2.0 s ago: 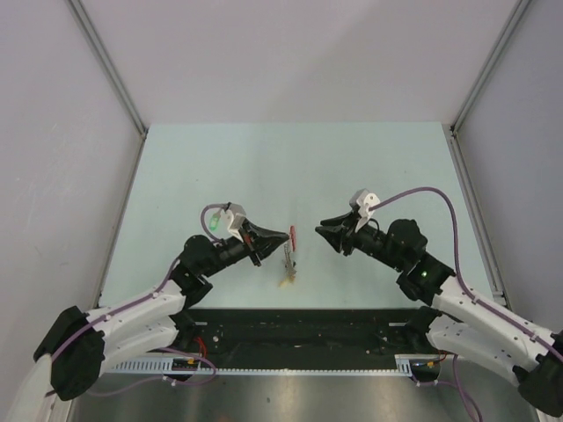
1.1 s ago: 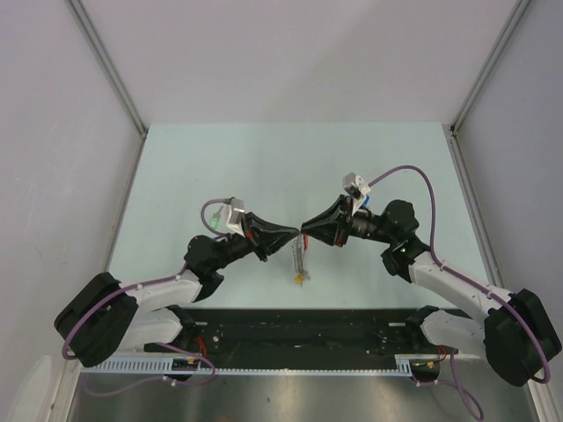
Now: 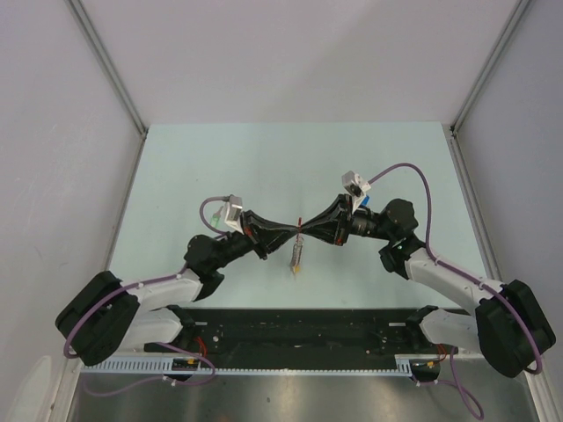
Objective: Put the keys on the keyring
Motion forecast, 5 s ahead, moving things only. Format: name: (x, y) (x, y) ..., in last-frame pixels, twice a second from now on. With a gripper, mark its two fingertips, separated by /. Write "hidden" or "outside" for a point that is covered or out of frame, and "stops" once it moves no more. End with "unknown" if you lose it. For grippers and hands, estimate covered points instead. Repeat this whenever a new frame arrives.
keyring with red and yellow tagged keys: (297, 249) (299, 250) (304, 251) (307, 246) (303, 254) (296, 257) (293, 262) (291, 265) (291, 264) (292, 262) (294, 258)
robot's left gripper: (298, 228)/(298, 228) (298, 227)/(298, 227) (282, 211)/(288, 222) (277, 202)/(288, 225) (290, 227)/(292, 244) (290, 231)/(291, 241) (289, 239)/(289, 242) (289, 242)/(289, 244) (289, 243)/(289, 246) (289, 246)/(289, 246) (293, 240)/(293, 240)
robot's right gripper: (300, 228)/(300, 226) (300, 227)/(300, 227) (306, 227)/(306, 227) (311, 223)/(311, 223) (301, 232)/(301, 232) (294, 238)/(294, 238) (292, 241)/(292, 241) (291, 242)/(291, 242) (291, 243)/(291, 243) (290, 243)/(290, 243) (304, 224)/(309, 211)

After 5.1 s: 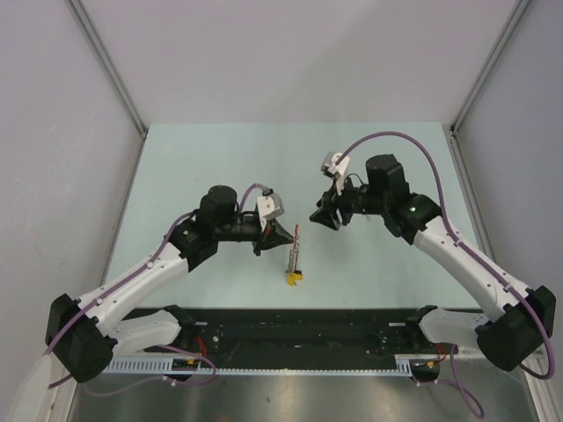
keyring with red and yellow tagged keys: (294, 258) (289, 249) (284, 241) (281, 237) (281, 237) (281, 237) (279, 237) (276, 235) (272, 234) stops
key with blue tag: (366, 207) (366, 207) (366, 207) (365, 207) (363, 209) (352, 210) (332, 218) (328, 237) (339, 240) (360, 243) (345, 262)
robot's left gripper: (293, 239)/(293, 239) (289, 225)/(289, 225) (278, 218)/(278, 218) (278, 219)/(278, 219) (277, 219)/(277, 219) (276, 218)/(276, 218) (273, 218)/(273, 218) (268, 216)/(268, 216) (265, 215)/(265, 215) stops
robot's right gripper: (311, 217)/(317, 205) (350, 206)/(362, 202) (365, 207)/(372, 206) (362, 204)/(367, 203) (364, 203)/(364, 203) (349, 195)/(349, 195) (333, 211)/(333, 211) (323, 233)/(323, 233) (340, 234)/(340, 234) (364, 242)/(364, 242) (346, 268)/(346, 268)

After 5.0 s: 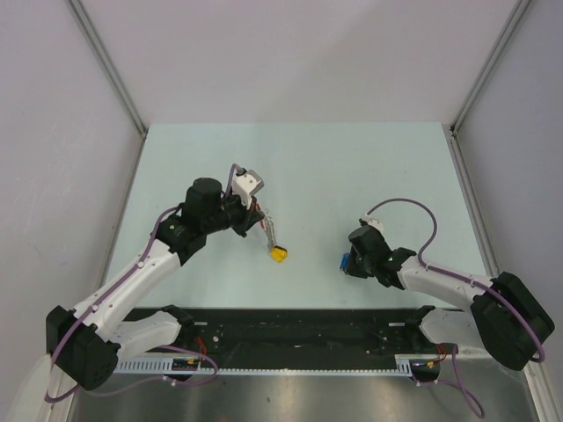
key with blue tag: (345, 263) (336, 260) (333, 258) (329, 256) (327, 254) hidden hidden hidden hidden hidden hidden
robot's right gripper: (345, 268)/(345, 268) (335, 255)/(347, 258) (332, 263)/(349, 266) (313, 263)/(331, 264) (322, 251)/(339, 250) (326, 254)/(337, 252) (323, 261)/(333, 257) (326, 262)/(335, 258) (326, 261)/(332, 258) (327, 254)/(334, 251) (324, 248)/(328, 247)

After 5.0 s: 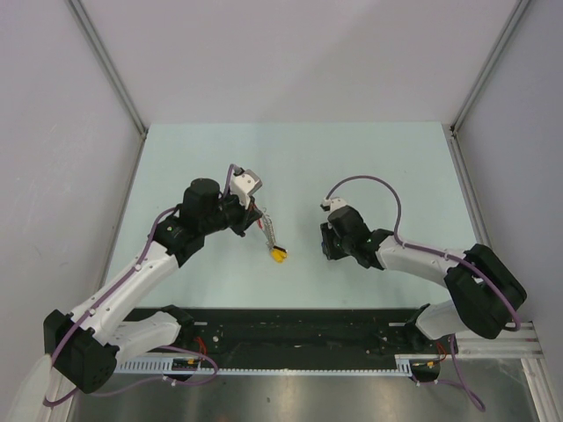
key with blue tag: hidden (326, 248) (328, 249) (329, 250) (329, 249) (330, 245) hidden hidden hidden (322, 260) (322, 260)
robot's right gripper: (324, 250)/(328, 248) (325, 251)/(327, 251) (325, 252)/(330, 251) (331, 249)/(335, 248) (332, 253)/(333, 253) (341, 238)/(341, 238) (352, 242)/(352, 242) (322, 263)/(322, 263) (307, 254)/(319, 253) (329, 246)/(334, 245) (321, 252)/(324, 252)

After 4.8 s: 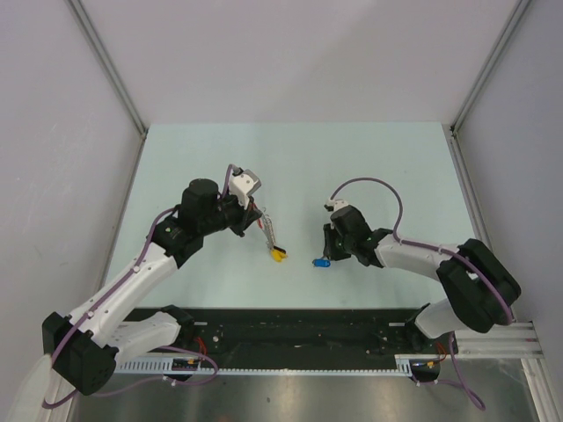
key with blue tag: (322, 260) (322, 260) (320, 263) (318, 266) (318, 268) (318, 270) (315, 275) (315, 276) hidden hidden hidden
robot's right gripper: (325, 253)/(328, 252) (322, 253)/(324, 252) (322, 270)/(323, 270) (320, 256)/(320, 256) (316, 250)/(317, 250) (324, 255)/(325, 255) (320, 270)/(321, 270) (317, 264)/(321, 263) (310, 272)/(316, 272) stops

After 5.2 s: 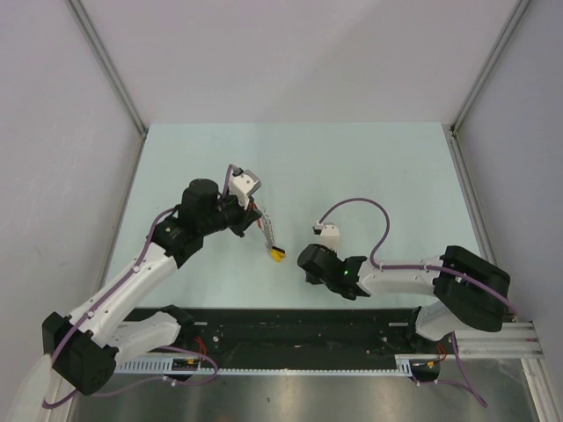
keyring with red and yellow tagged keys: (269, 234) (269, 234) (269, 234) (269, 234) (272, 235) (284, 239) (289, 245) (273, 246) (255, 240) (243, 237) (250, 234)
key with blue tag: hidden (315, 278) (315, 278) (316, 263) (318, 245) (321, 230) (324, 234) (332, 246) (340, 259) (333, 261) (328, 260)
robot's left gripper: (261, 214)/(261, 214) (261, 214)/(261, 214) (261, 214)/(261, 214) (261, 214)/(261, 214) (262, 214)/(262, 214) (279, 219)/(279, 219) (290, 227)/(290, 227) (257, 216)/(257, 216) (240, 216)/(240, 216) (235, 213)/(235, 213) (235, 212)/(235, 212)
robot's right gripper: (307, 269)/(312, 269) (307, 268)/(310, 268) (310, 269)/(311, 269) (314, 263)/(314, 263) (320, 239)/(320, 239) (325, 223)/(325, 223) (324, 230)/(324, 230) (344, 244)/(344, 244) (343, 256)/(343, 256) (324, 257)/(324, 257) (317, 256)/(318, 252)

